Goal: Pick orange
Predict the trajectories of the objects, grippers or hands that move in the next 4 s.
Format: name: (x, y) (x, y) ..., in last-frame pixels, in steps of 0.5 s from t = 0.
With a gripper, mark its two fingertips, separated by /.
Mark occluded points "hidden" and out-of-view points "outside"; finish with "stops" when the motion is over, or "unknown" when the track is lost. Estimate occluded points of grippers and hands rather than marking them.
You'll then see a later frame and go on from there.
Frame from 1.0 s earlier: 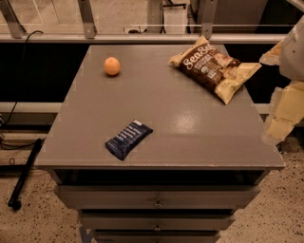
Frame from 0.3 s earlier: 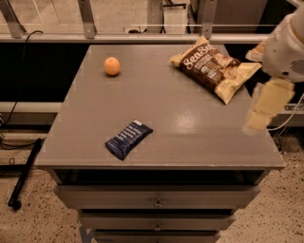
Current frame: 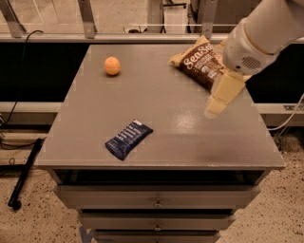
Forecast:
robot gripper: (209, 116)/(214, 49) (175, 98)/(185, 43) (158, 91)/(170, 41) (142, 86)/(156, 39) (124, 83)/(138, 42) (113, 81)/(126, 46) (109, 76)/(118, 51) (105, 71)/(110, 55) (105, 64)/(110, 51)

